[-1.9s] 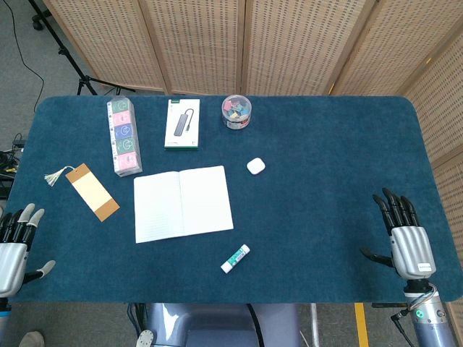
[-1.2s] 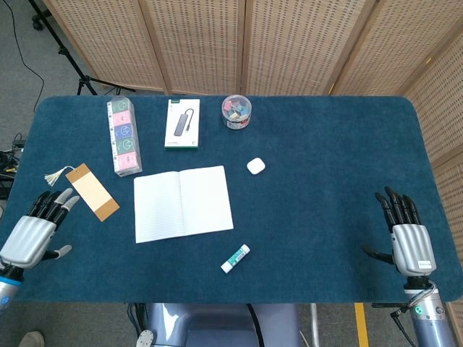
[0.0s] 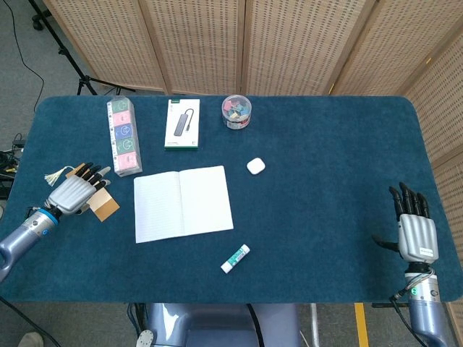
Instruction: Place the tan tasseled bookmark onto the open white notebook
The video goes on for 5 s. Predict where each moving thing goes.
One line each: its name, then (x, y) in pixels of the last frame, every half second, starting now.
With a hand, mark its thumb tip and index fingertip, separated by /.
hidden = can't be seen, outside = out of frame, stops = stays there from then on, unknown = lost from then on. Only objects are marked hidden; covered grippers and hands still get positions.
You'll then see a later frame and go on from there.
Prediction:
tan tasseled bookmark: (93, 192) (93, 192) (92, 192) (90, 188) (98, 175) (145, 159) (180, 177) (191, 199) stops
left robot hand: (89, 206)/(109, 182) (91, 207)/(109, 183) (92, 207)/(107, 186) (91, 202)/(105, 183) (99, 190)/(114, 173) (145, 176)/(161, 164) (178, 192)/(195, 183) (189, 210)/(205, 203) stops
right robot hand: (373, 237)/(390, 187) (374, 238)/(391, 187) (375, 238)/(391, 188) (375, 238)/(392, 188) (375, 238)/(393, 188) (379, 237)/(398, 187) (381, 238)/(401, 187) stops

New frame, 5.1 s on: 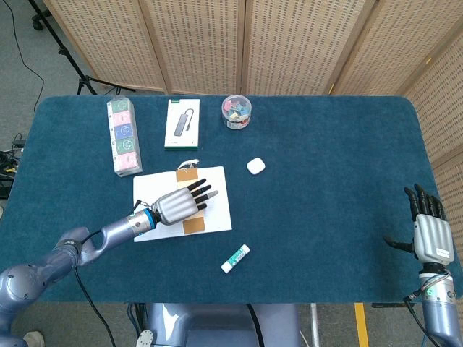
left robot hand: (190, 213)/(206, 206) (188, 215)/(209, 203) (180, 225)/(207, 207) (169, 241)/(200, 221) (169, 254)/(200, 232) (169, 259)/(200, 236) (169, 262)/(200, 240) (168, 262)/(200, 241) (168, 262)/(201, 242) (169, 261)/(202, 241) (171, 253)/(202, 228)

